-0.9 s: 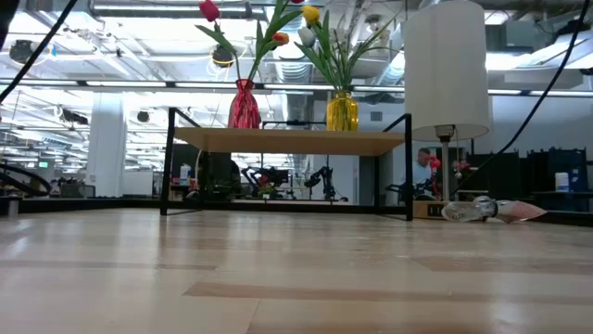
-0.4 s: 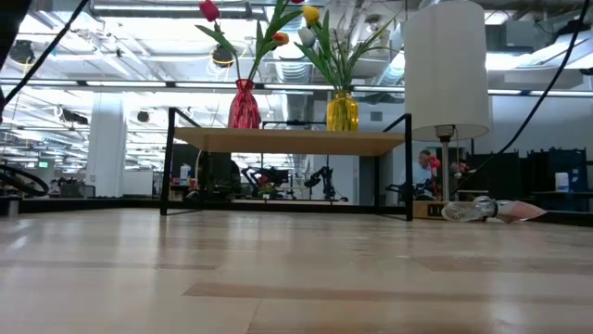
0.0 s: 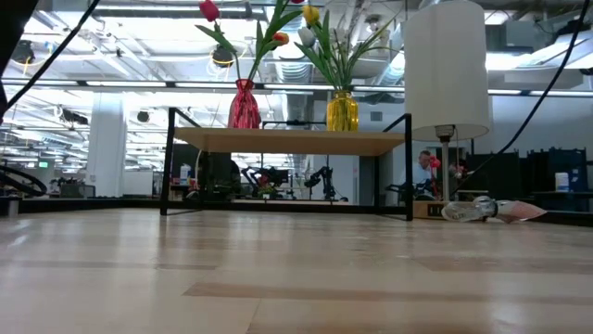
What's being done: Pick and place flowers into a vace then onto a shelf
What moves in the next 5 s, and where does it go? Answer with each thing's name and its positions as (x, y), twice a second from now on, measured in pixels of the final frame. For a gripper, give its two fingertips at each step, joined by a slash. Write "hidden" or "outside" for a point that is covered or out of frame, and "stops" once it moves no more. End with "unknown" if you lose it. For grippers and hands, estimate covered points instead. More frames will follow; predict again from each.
white tulip with green stem: hidden hidden hidden hidden (244, 44) (243, 53) (243, 58) stops
robot's left gripper: outside outside outside (243, 13)/(243, 13) (245, 34)/(245, 34) (241, 39)/(245, 39) (238, 36)/(251, 37) (226, 18)/(242, 19) outside outside outside

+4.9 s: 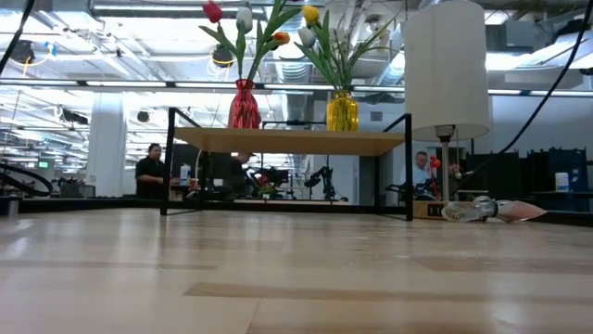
robot's left gripper: outside outside outside outside outside outside outside (141, 10)/(141, 10) (146, 70)/(146, 70) stops
robot's right gripper: outside outside outside outside outside outside outside outside (477, 84)/(477, 84) (477, 90)/(477, 90) (477, 90)/(477, 90)

